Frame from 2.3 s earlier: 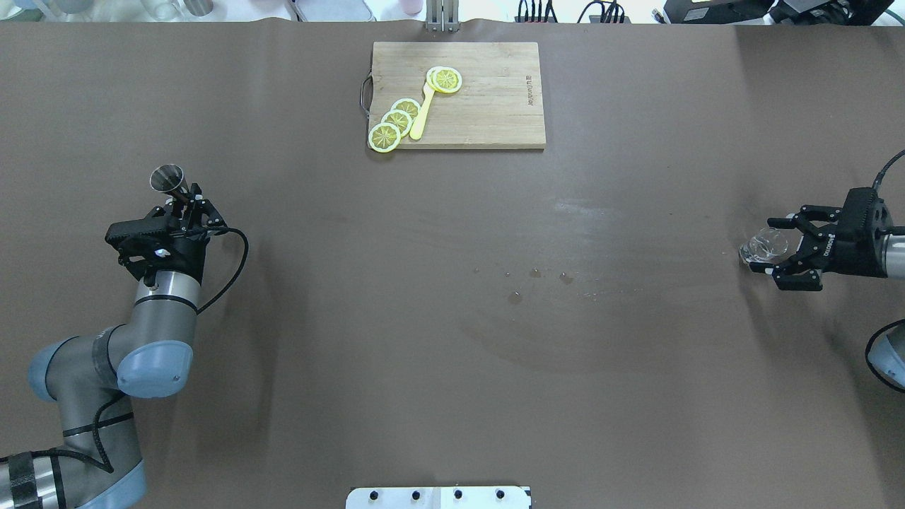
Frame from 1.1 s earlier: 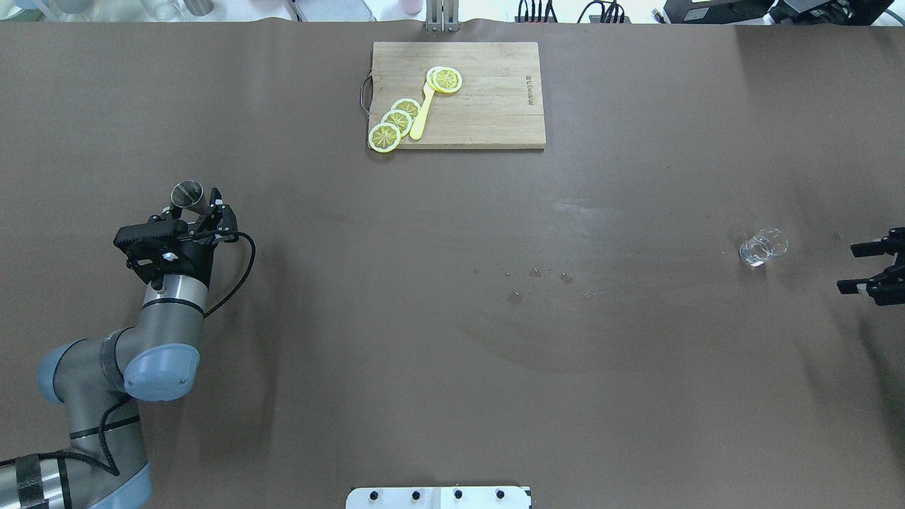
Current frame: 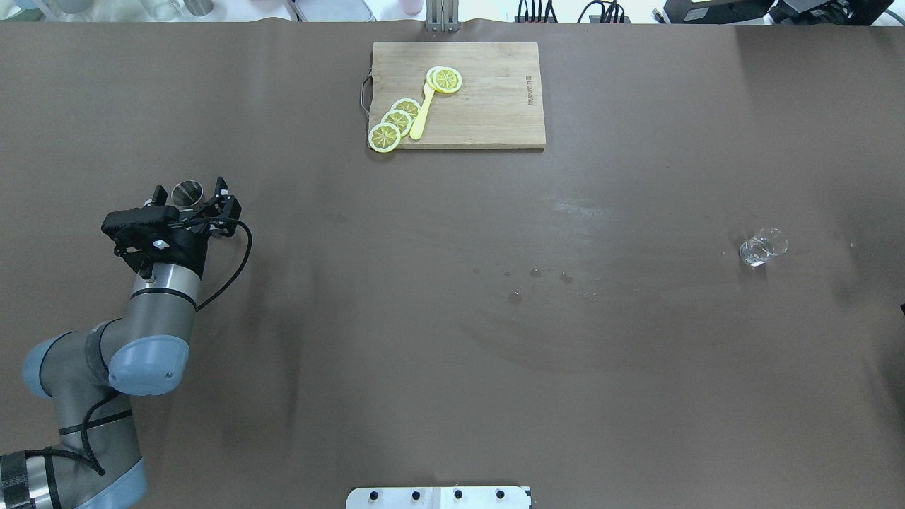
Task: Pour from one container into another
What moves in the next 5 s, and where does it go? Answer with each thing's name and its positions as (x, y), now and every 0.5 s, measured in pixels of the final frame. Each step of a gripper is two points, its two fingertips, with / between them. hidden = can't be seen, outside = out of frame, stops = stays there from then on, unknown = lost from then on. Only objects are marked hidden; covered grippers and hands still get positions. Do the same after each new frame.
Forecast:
robot's left gripper: (168, 189)/(223, 182) (156, 171)/(214, 167) (168, 146)/(229, 150) (221, 138)/(281, 151) (274, 159)/(331, 175) (279, 179)/(336, 193) (248, 163)/(310, 172) (200, 137)/(261, 145) (83, 111)/(140, 128) outside outside
robot's right gripper: (904, 311)/outside outside outside outside outside outside outside outside outside outside outside

